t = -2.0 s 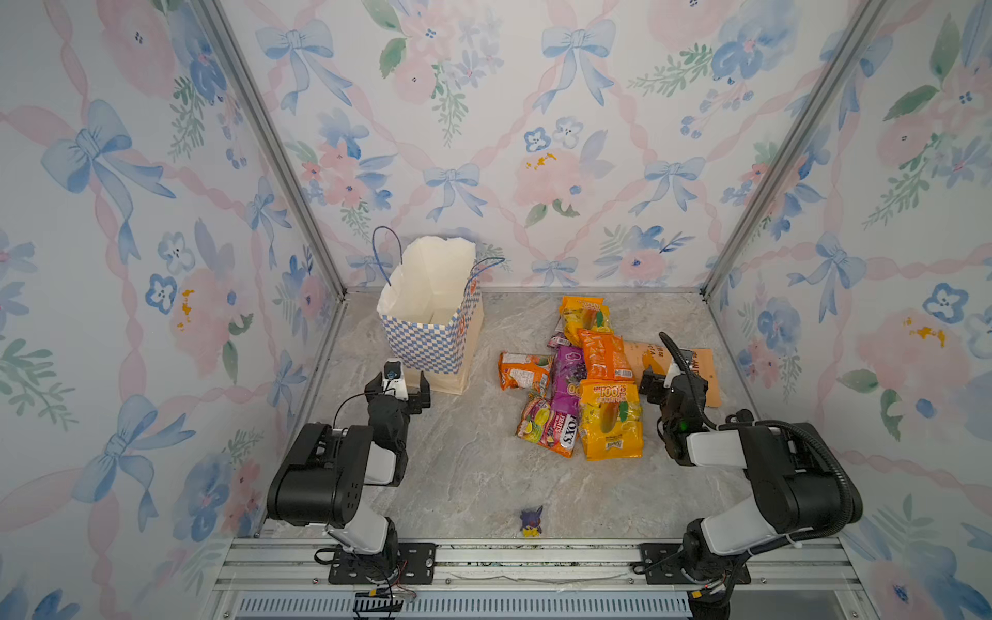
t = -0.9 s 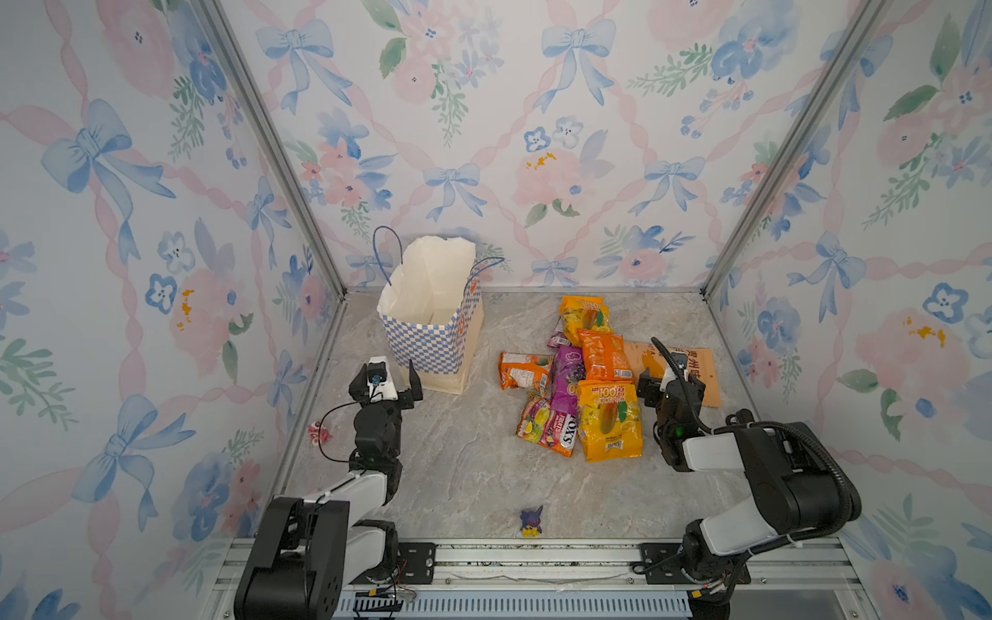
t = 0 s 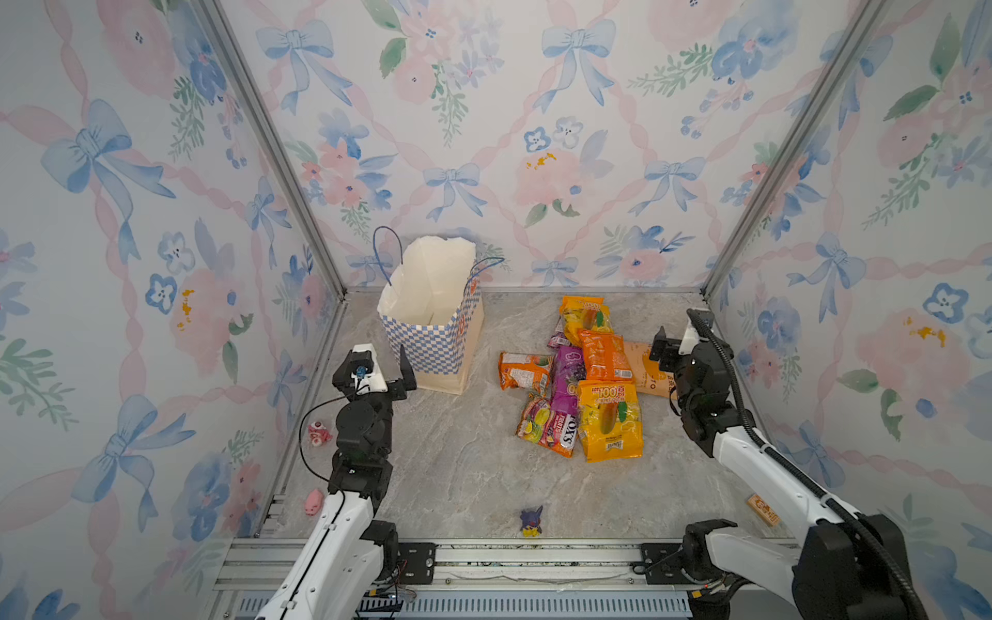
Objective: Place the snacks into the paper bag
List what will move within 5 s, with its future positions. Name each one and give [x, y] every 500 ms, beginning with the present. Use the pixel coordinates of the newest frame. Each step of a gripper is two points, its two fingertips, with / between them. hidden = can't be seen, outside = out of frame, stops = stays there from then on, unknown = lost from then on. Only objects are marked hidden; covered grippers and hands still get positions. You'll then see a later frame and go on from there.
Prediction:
robot's left gripper: [356, 351]/[402, 347] [330, 325]/[379, 314] [329, 274]/[381, 265] [354, 278]/[398, 270] [367, 287]/[405, 281] [370, 292]/[406, 287] [378, 288]/[409, 285] [388, 287]/[405, 285] [393, 288]/[404, 287] [402, 287]/[402, 287] [403, 292]/[403, 292]
robot's right gripper: [660, 331]/[705, 337] [641, 318]/[687, 314] [641, 339]/[687, 335] [640, 342]/[684, 337] [647, 346]/[691, 341] [650, 355]/[696, 350] stops

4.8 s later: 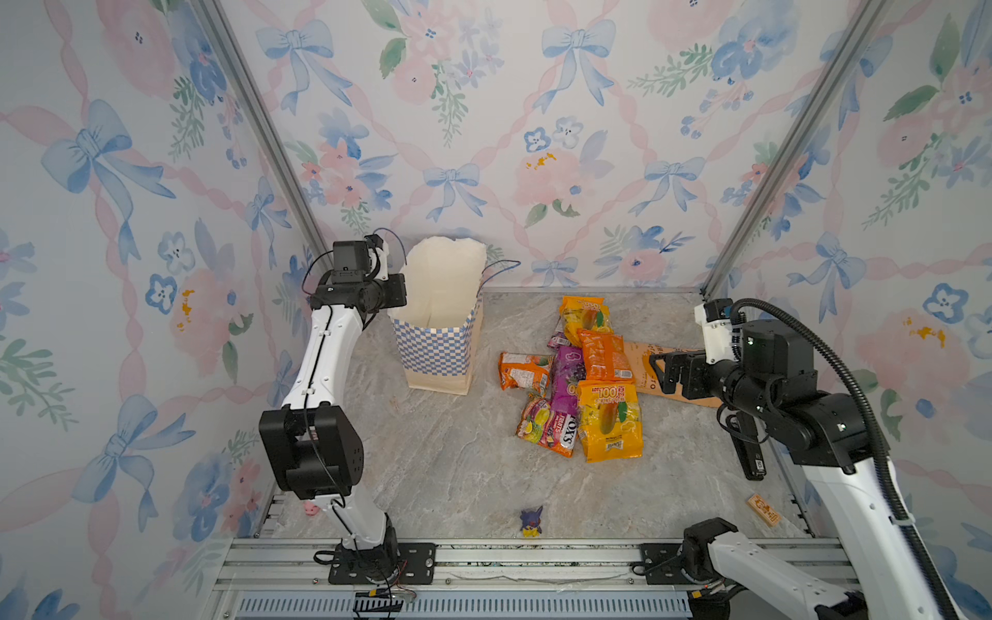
blue checkered paper bag: [440, 315] [445, 321] [445, 337] [446, 343] stops
robot's left gripper: [401, 289]/[401, 289] [409, 303]/[409, 303] [408, 316]/[408, 316] [409, 327]/[409, 327] stops
robot's right gripper: [651, 358]/[696, 354] [644, 358]/[687, 354] [624, 377]/[664, 374] [620, 401]/[656, 406] [631, 393]/[659, 414] [645, 388]/[659, 420] [649, 390]/[656, 424] [650, 373]/[651, 404] [655, 365]/[648, 390] [663, 368]/[657, 392] [664, 369]/[662, 391]

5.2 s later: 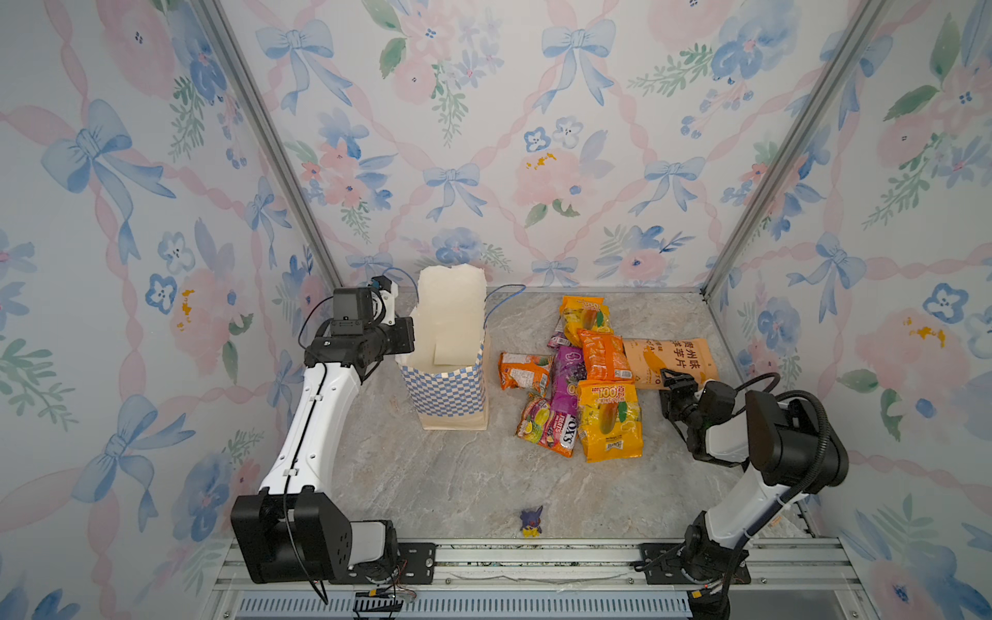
large tan-orange potato chip pouch: [668, 363] [669, 362] [673, 362] [675, 357] [677, 329] [675, 290] [654, 239] [595, 222] [540, 231] [501, 252] [486, 273]
orange snack packet: [606, 358] [606, 358] [606, 358] [609, 359] [618, 363] [633, 374] stops
robot's right gripper: [663, 371]/[662, 392] [663, 379]/[662, 388] [666, 380]/[666, 381] [666, 383]/[666, 384] [679, 330]/[680, 331] [679, 295]/[679, 296] [665, 256]/[666, 257] [606, 242]/[607, 242] [558, 253]/[559, 254] [514, 272]/[514, 272] [500, 289]/[501, 289]

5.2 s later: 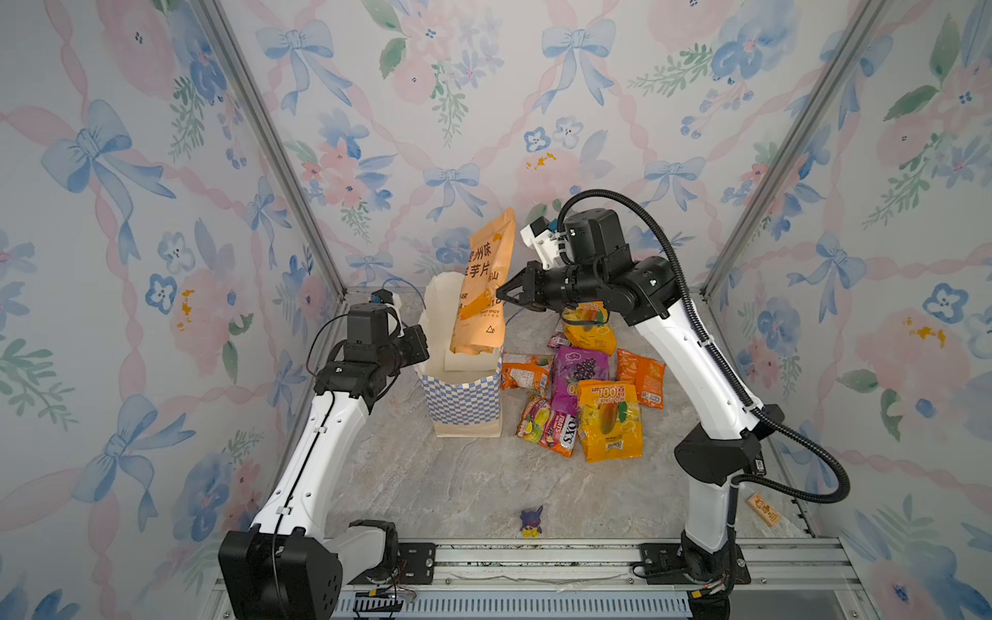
large tan-orange potato chip pouch: [484, 284] [475, 303] [470, 312] [466, 316] [464, 321] [461, 325] [458, 328] [456, 332] [456, 337] [454, 369] [454, 369]
robot's right gripper: [497, 293]/[498, 294] [488, 310]/[489, 310] [481, 317]/[482, 317] [476, 323]/[478, 323] [475, 329]/[476, 329] [470, 332]/[471, 332] [465, 335]/[467, 335] [463, 336]/[464, 336] [457, 336]/[464, 339] [454, 335]/[463, 339] [461, 337]/[477, 340]

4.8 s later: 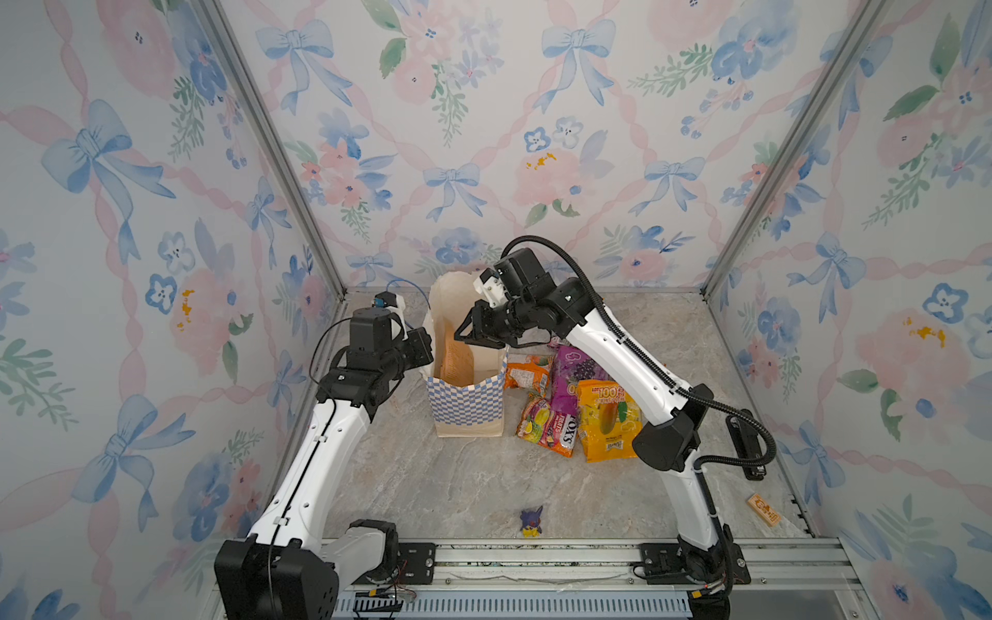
robot's right gripper: [454, 336]/[465, 340] [487, 336]/[509, 336] [564, 368]/[594, 367] [626, 401]/[660, 415] [631, 408]/[662, 428] [625, 415]/[655, 437] [616, 411]/[645, 432] [608, 411]/[637, 431] [607, 411]/[635, 430] [611, 413]/[632, 427] [617, 415]/[628, 423]

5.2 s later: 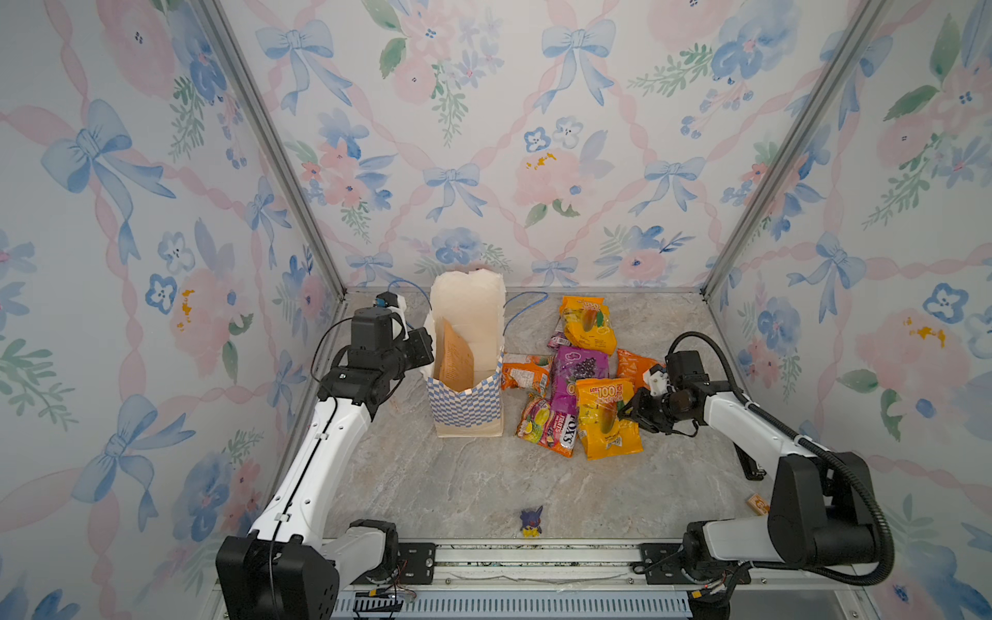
yellow mango gummy pouch: [608, 419] [609, 413] [612, 401] [618, 356] [608, 305] [567, 285] [511, 290] [481, 299] [475, 308] [472, 312] [468, 315]
robot's right gripper: [618, 414]/[626, 420] [621, 413]/[623, 415] [623, 397]/[625, 398] [627, 362]/[628, 364] [639, 304]/[640, 305] [577, 263]/[578, 265] [507, 275]/[508, 276] [483, 295]/[484, 296] [485, 298]/[487, 300] [482, 304]/[484, 305] [472, 312]/[474, 314]

